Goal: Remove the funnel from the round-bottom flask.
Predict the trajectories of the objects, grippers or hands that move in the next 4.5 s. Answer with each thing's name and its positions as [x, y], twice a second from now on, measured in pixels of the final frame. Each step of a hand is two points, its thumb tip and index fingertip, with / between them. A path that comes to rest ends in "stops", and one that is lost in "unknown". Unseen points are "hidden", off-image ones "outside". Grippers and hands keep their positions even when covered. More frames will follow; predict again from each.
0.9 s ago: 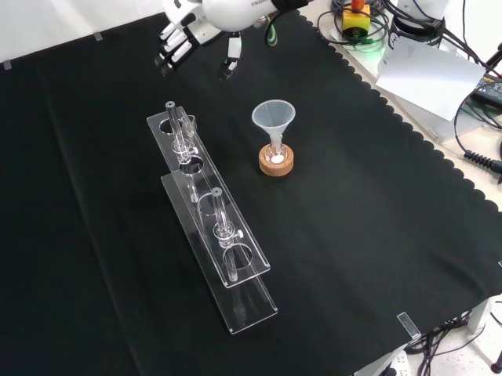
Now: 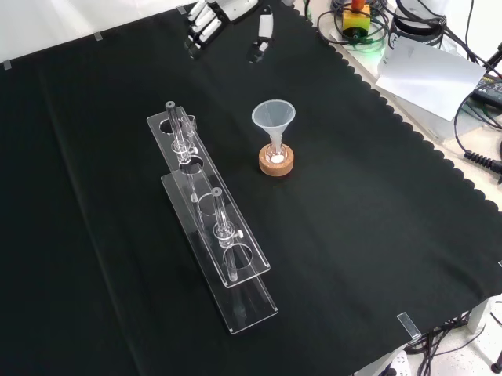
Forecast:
translucent plastic funnel: [274, 121] [274, 121] [274, 121] [274, 121] [274, 121] [274, 121] [274, 121] [274, 120] [275, 114] [275, 109]
white robot hand: [253, 60]/[194, 56] [280, 70]/[216, 70] [306, 79]/[239, 85] [314, 89]/[247, 98] [312, 99]/[245, 111] [309, 109]/[243, 123] [309, 114]/[244, 130] [308, 116]/[246, 133] [303, 113]/[250, 127] [299, 110]/[253, 121]

